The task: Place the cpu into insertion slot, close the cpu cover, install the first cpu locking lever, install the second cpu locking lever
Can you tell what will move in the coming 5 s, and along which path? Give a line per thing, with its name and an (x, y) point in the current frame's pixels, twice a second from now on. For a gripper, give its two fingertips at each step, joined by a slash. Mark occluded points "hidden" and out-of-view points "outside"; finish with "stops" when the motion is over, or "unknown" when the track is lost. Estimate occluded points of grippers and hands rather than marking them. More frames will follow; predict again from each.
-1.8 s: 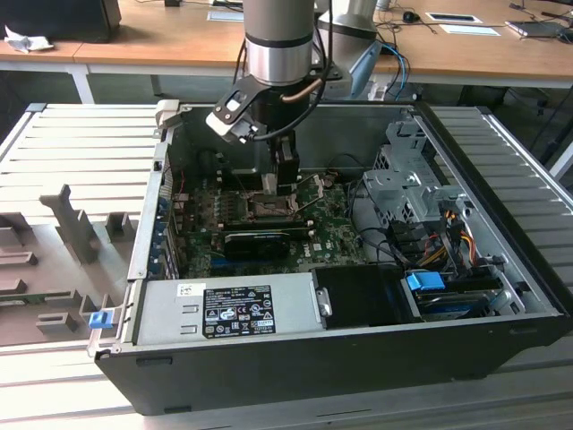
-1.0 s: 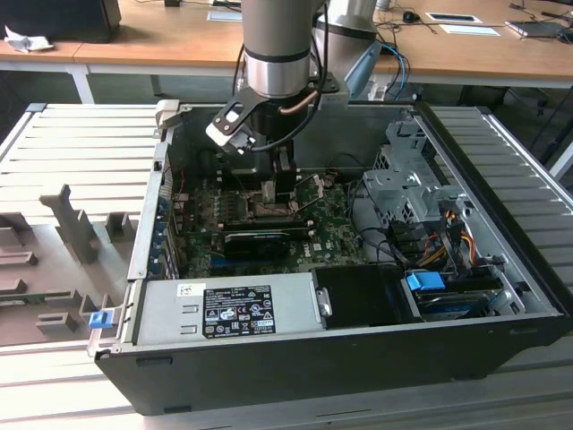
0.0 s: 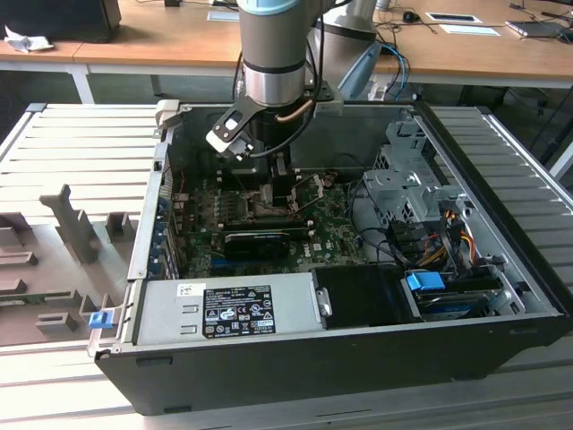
gripper: (281, 213)/(277, 194) (278, 216)/(274, 197) (276, 218)/(272, 199) (276, 218)/(272, 199) (275, 218)/(272, 199) (275, 217)/(272, 199) (274, 220)/(272, 201) (274, 222)/(271, 204) (274, 223)/(271, 201) (274, 220)/(271, 199) (273, 214)/(272, 204)

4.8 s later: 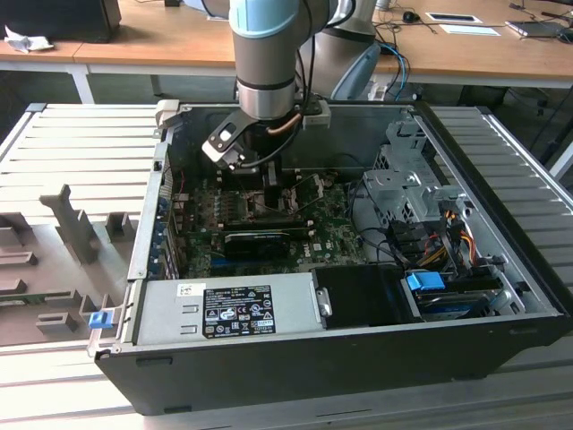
gripper: (274, 216)/(272, 203) (273, 211)/(272, 207) (273, 207)/(273, 207) (273, 205)/(273, 205) (274, 204)/(274, 204) (275, 203)/(275, 203) (275, 201)/(275, 201) stops

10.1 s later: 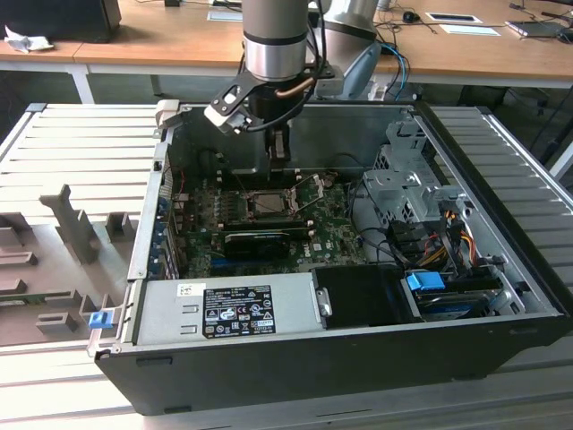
gripper: (278, 187)/(278, 187) (281, 186)/(281, 186) (283, 186)/(283, 186) (285, 186)/(285, 186) (286, 186)/(286, 186) (287, 185)/(287, 185) (290, 185)/(290, 185) (294, 185)/(294, 184) (298, 184)/(298, 184) (304, 184)/(304, 184) (310, 184)/(310, 184)

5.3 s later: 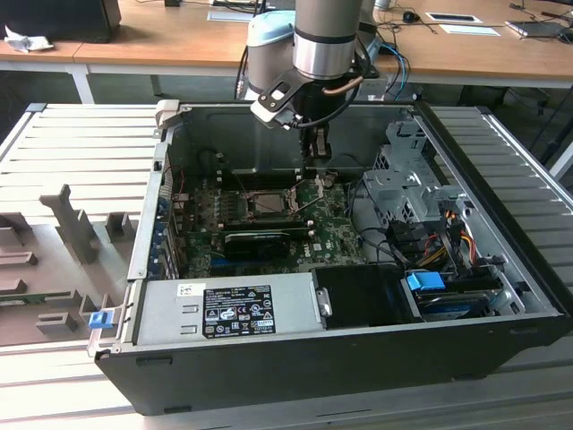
gripper: (313, 184)/(312, 184) (318, 184)/(318, 183) (322, 183)/(322, 183) (328, 183)/(328, 183) (334, 183)/(334, 183) (336, 183)/(336, 183) (336, 187)/(336, 187) (338, 192)/(338, 192) (331, 193)/(331, 193) stops

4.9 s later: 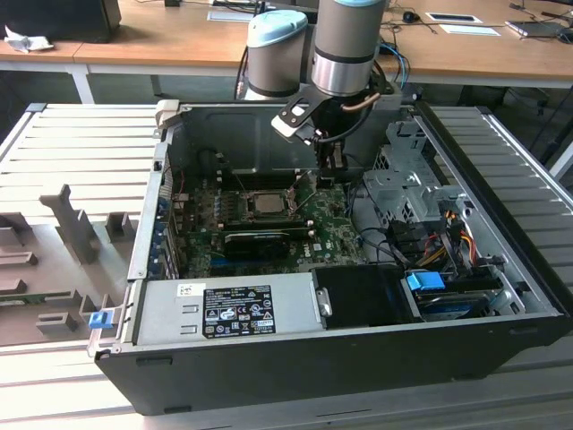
metal CPU socket cover: (303, 190) (301, 189) (298, 189) (295, 188) (289, 192) (283, 195) (277, 198) (272, 202) stops
gripper: (327, 193)/(327, 193) (323, 193)/(323, 193) (315, 194)/(315, 193) (308, 194)/(308, 194) (300, 195)/(300, 194) (293, 197)/(293, 197) (289, 202)/(289, 202) (280, 203)/(280, 203) (274, 204)/(274, 204) stops

